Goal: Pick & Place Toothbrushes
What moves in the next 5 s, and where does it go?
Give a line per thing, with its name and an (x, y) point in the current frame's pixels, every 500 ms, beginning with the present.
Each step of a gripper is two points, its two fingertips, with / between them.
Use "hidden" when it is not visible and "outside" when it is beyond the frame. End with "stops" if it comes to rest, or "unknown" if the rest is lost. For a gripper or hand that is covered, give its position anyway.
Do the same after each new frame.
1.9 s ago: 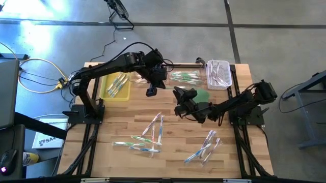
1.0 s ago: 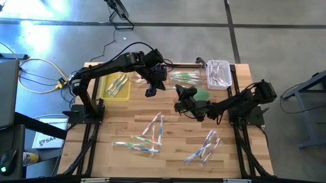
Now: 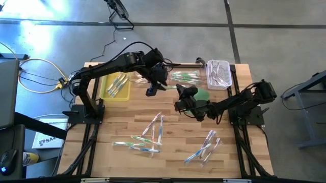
green wrapped toothbrush: (174, 87) (175, 86) (176, 85) (179, 80) (181, 76) (182, 71) (183, 67) (185, 71) (187, 73) stops
robot's left gripper: (167, 86)/(165, 90) (169, 84)/(167, 90) (174, 81)/(172, 88) (161, 77)/(159, 84) (141, 81)/(140, 88) (130, 86)/(130, 93) (131, 89)/(131, 95) stops
robot's right gripper: (177, 85)/(177, 85) (178, 85)/(178, 85) (179, 84)/(179, 84) (180, 81)/(180, 80) (173, 82)/(173, 81) (182, 75)/(182, 75) (191, 73)/(191, 72) (193, 78)/(193, 77) (191, 78)/(193, 74) (183, 77)/(185, 74) (169, 96)/(169, 94)

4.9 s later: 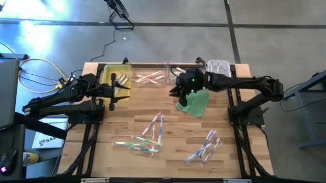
robot's left gripper: (131, 89)/(131, 96) (131, 90)/(131, 96) (131, 90)/(131, 96) (133, 91)/(133, 98) (138, 94)/(137, 101) (139, 95)/(138, 101) (142, 100)/(141, 106) (147, 112)/(146, 118) (153, 114)/(153, 119) (160, 116)/(160, 122) (158, 117)/(159, 123)
robot's right gripper: (170, 94)/(170, 91) (170, 107)/(170, 104) (172, 113)/(172, 111) (172, 121)/(172, 119) (173, 121)/(173, 120) (184, 114)/(184, 113) (190, 113)/(190, 112) stops

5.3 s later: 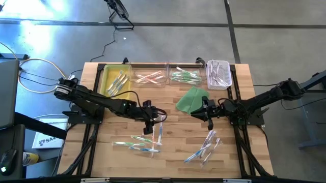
purple wrapped toothbrush: (151, 125) (151, 125) (151, 125) (151, 125) (151, 125) (151, 125) (151, 124) (149, 124) (148, 124) (147, 121) (157, 113)

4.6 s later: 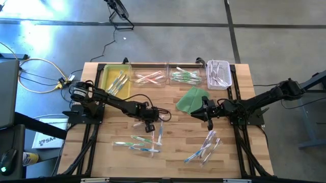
purple wrapped toothbrush: (147, 120) (159, 111) (171, 101) (182, 85) (185, 84) (186, 86) (186, 87) (186, 88) (185, 89) (186, 88) (190, 84)
robot's left gripper: (153, 118)/(153, 119) (160, 116)/(160, 116) (174, 99)/(174, 99) (186, 84)/(186, 84) (189, 84)/(189, 84) (191, 87)/(191, 87) (190, 87)/(190, 87) (191, 87)/(191, 87) (190, 87)/(189, 89) (192, 83)/(189, 90) (182, 80)/(178, 88)
robot's right gripper: (191, 115)/(191, 114) (191, 116)/(191, 115) (192, 120)/(192, 119) (194, 111)/(193, 110) (198, 94)/(199, 91) (182, 88)/(185, 81) (179, 91)/(182, 83) (180, 88)/(180, 88) (180, 89)/(181, 89) (180, 88)/(181, 88) (186, 82)/(186, 82)

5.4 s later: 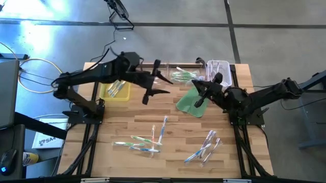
purple wrapped toothbrush: (198, 80) (204, 77) (214, 69) (213, 66) (214, 68) (214, 70) (214, 71) stops
robot's left gripper: (173, 84)/(171, 92) (144, 84)/(144, 92) (125, 87)/(125, 95) (126, 90)/(126, 98) stops
robot's right gripper: (193, 80)/(193, 80) (200, 76)/(201, 76) (212, 66)/(212, 66) (211, 65)/(211, 65) (215, 70)/(215, 70) (215, 71)/(216, 71) (214, 70)/(218, 70) (209, 64)/(211, 63) (197, 68)/(197, 68) (189, 81)/(189, 81) (189, 94)/(189, 94)

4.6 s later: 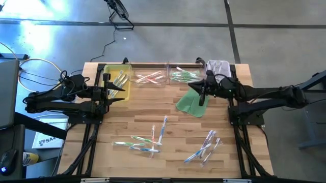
robot's right gripper: (188, 84)/(188, 84) (189, 96)/(189, 96) (190, 105)/(190, 105) (194, 116)/(194, 116) (196, 118)/(196, 118) (196, 118)/(196, 118) (196, 118)/(196, 118) (195, 122)/(195, 122) (189, 138)/(189, 138) (201, 158)/(201, 157) (204, 153)/(204, 153)

